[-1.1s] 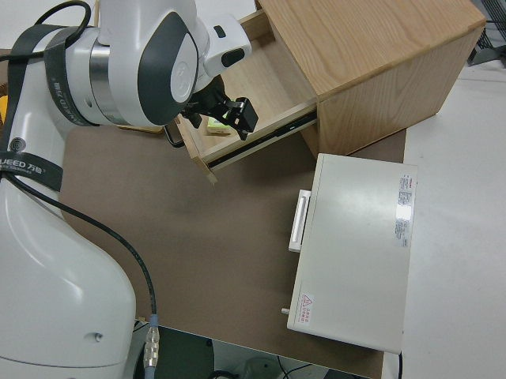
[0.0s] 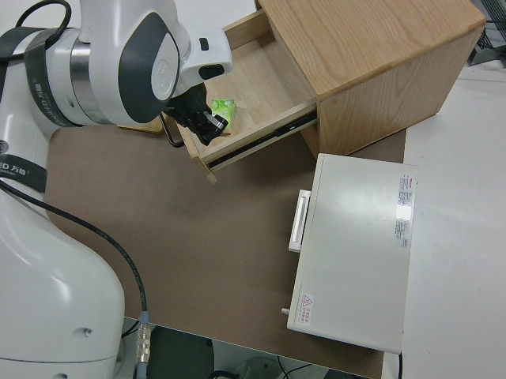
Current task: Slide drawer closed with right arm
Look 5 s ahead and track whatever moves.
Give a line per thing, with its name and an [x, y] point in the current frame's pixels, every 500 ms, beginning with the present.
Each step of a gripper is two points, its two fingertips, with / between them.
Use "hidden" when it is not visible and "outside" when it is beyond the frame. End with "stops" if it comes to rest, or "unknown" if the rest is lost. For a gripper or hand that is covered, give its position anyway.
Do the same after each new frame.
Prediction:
wooden drawer with black handle: [235, 92] [235, 92] [235, 92] [235, 92] [235, 92] [237, 91] [240, 89] [244, 87] [260, 79] [280, 70] [295, 62]
small green carton: [221, 116] [221, 116] [221, 116] [221, 116] [221, 116] [223, 115] [227, 113] [230, 112] [247, 103] [267, 93] [282, 86]
black robot gripper: [214, 137]/[207, 144] [173, 149]/[166, 154] [131, 162]/[124, 165] [140, 161]/[133, 164] [149, 160]/[142, 163] [159, 157]/[152, 160] [169, 153]/[162, 156] [179, 149]/[173, 152] [196, 137]/[190, 141] [215, 124]/[209, 127] [233, 117]/[226, 120]

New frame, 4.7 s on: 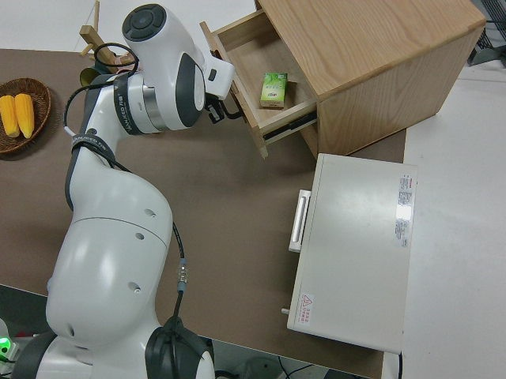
wooden drawer with black handle: [286, 66] [299, 60] [314, 53] [333, 44] [344, 39] stops
small green carton: [274, 90] [287, 84] [295, 81] hidden hidden hidden hidden hidden hidden hidden hidden
black robot gripper: [221, 119]/[215, 122] [238, 116]/[231, 119] [256, 112]/[249, 116] [274, 109]/[268, 113] [280, 107]/[273, 111] [265, 107]/[259, 112] [251, 107]/[245, 112] [239, 114]/[233, 120] [233, 125]/[227, 131] [230, 129]/[224, 136] [228, 134]/[221, 141]

